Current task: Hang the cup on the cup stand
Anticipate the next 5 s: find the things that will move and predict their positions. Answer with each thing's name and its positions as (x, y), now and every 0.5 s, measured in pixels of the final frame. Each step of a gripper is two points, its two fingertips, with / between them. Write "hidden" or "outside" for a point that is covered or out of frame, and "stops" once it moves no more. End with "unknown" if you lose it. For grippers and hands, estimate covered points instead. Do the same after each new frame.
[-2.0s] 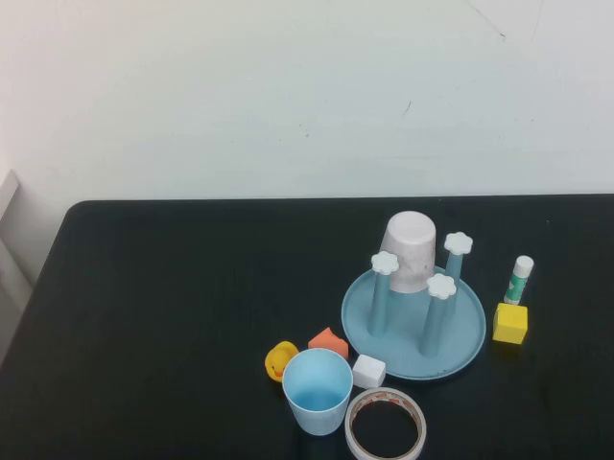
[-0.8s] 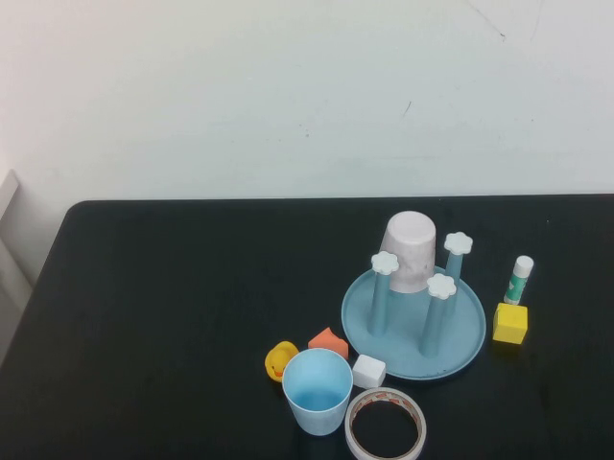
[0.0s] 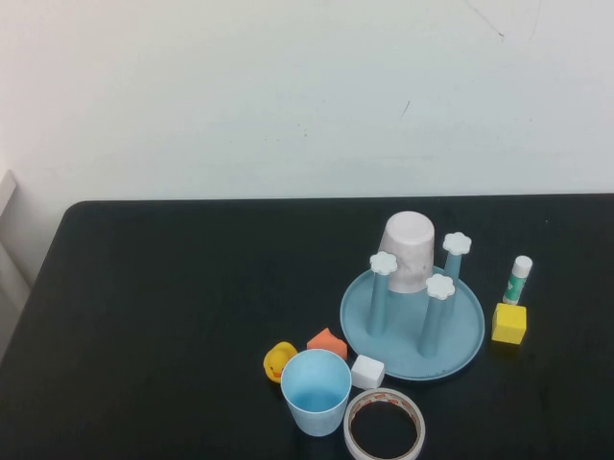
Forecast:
light blue cup: (318, 392) (318, 392) (318, 392) (318, 392) (318, 392) (319, 393) (322, 385) (308, 324) (259, 288) (223, 196) (219, 163)
robot's left gripper: outside (57, 321)/(57, 321) (204, 306)/(204, 306) (277, 332)/(307, 353) (292, 346)/(323, 366) (305, 380)/(331, 395) (323, 394)/(324, 394) (312, 318)/(312, 318) (239, 269)/(240, 270) (198, 163)/(199, 164) (190, 155)/(191, 154)
robot's right gripper: outside outside outside outside outside outside outside outside outside (587, 404)/(587, 404) (493, 231)/(492, 275)

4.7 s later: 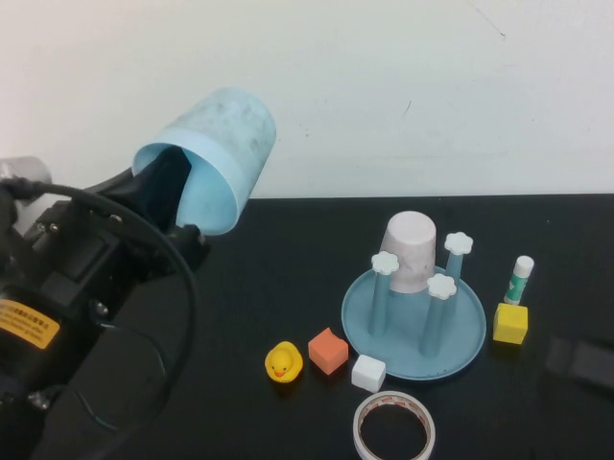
light blue cup: (208, 160) (227, 165) (241, 168) (243, 166) (249, 165) (254, 167) (280, 136) (371, 113) (452, 161) (457, 190) (460, 201)
robot's left gripper: (189, 157)/(190, 157) (205, 167)/(206, 167) (229, 172)/(230, 172) (228, 166)/(229, 166) (237, 166)/(237, 166) (240, 166)/(241, 166) (247, 178)/(272, 181) (210, 223)/(244, 239) (130, 326)/(130, 326) (119, 350)/(119, 350) (113, 352)/(113, 352)
robot's right gripper: (540, 355)/(541, 355) (419, 183)/(431, 241) (284, 120)/(311, 183) (269, 100)/(298, 165) (253, 93)/(283, 161) (223, 106)/(254, 170) (213, 100)/(248, 144) (348, 44)/(376, 36) (410, 156)/(439, 112) (416, 202)/(447, 168) (419, 211)/(449, 177)

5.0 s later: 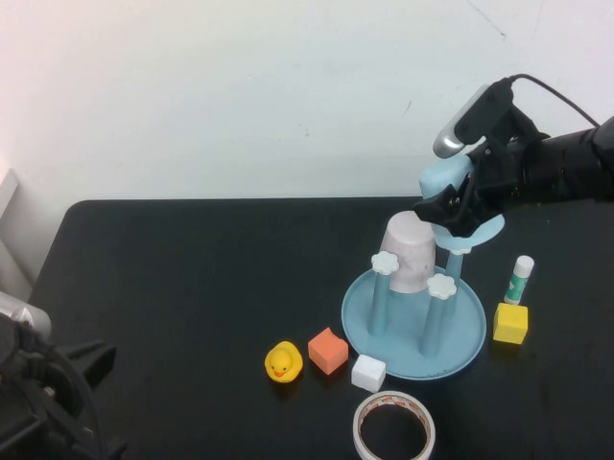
light blue cup: (460, 201) (459, 226) (458, 250) (458, 274) stops
robot's left gripper: (113, 352)/(113, 352) (113, 352)/(113, 352) (113, 352)/(113, 352) (106, 365)/(106, 365) (1, 415)/(1, 415) outside stops
robot's right gripper: (419, 211)/(449, 177) (420, 211)/(450, 177) (417, 237)/(446, 205) (434, 238)/(466, 208) (526, 166)/(527, 164) outside outside outside outside outside outside

